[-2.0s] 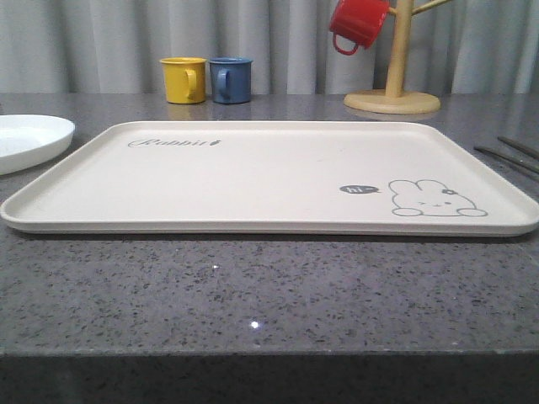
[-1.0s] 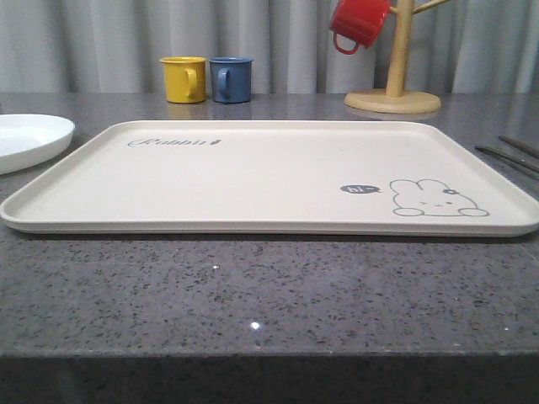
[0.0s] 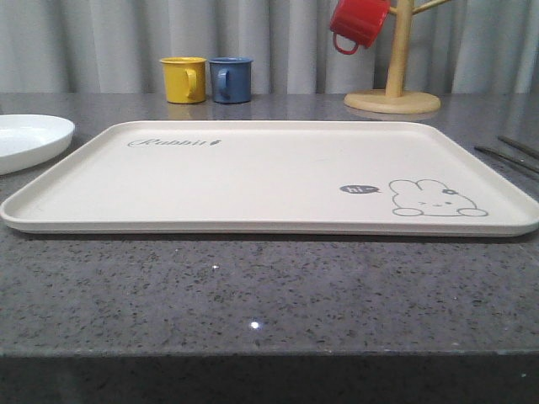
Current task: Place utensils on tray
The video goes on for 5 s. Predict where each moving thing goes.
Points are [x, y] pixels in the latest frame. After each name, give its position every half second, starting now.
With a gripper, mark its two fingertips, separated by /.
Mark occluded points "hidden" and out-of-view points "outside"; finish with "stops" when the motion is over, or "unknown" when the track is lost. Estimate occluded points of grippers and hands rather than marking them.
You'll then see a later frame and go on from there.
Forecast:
white plate: [17, 144] [17, 144] [17, 144] [17, 144] [17, 144] [23, 125] [74, 96] [185, 127] [194, 170] stops
left gripper: outside outside outside outside outside outside outside [103, 104]/[118, 94] [100, 133]/[139, 121] outside outside

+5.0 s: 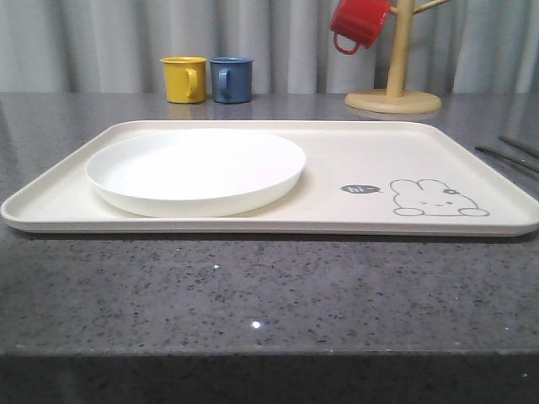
metal fork: [520, 164] [520, 164] [520, 164] [520, 163] [504, 160] [432, 170] [372, 178] stops
pair of metal chopsticks: [527, 151] [527, 151] [527, 151] [527, 151] [527, 151] [527, 151] [527, 151] [527, 151] [527, 151] [527, 151] [507, 148]
right gripper: outside outside outside [536, 181]/[537, 183] [522, 175]/[526, 176] [434, 176]/[443, 177] [376, 170]/[388, 171] [464, 126]/[473, 128] outside outside outside

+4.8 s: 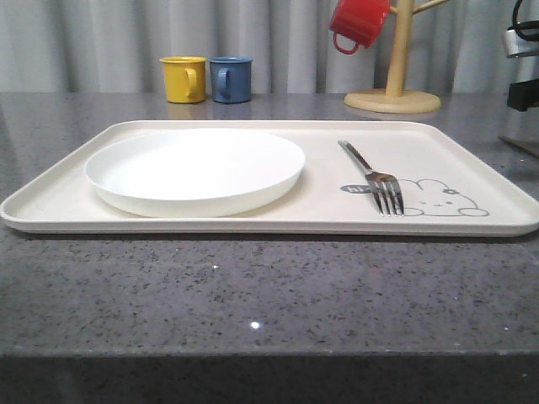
pair of metal chopsticks: [527, 151] [474, 145] [427, 154] [405, 173] stops
metal spoon: hidden hidden hidden hidden hidden hidden hidden [526, 123] [483, 149] [458, 171] [454, 176]
right gripper: outside outside [428, 161]/[448, 164] [417, 152]/[443, 154] outside outside outside [522, 130]/[536, 134] [465, 144]/[479, 149] [434, 155]/[453, 159] [434, 146]/[457, 149]

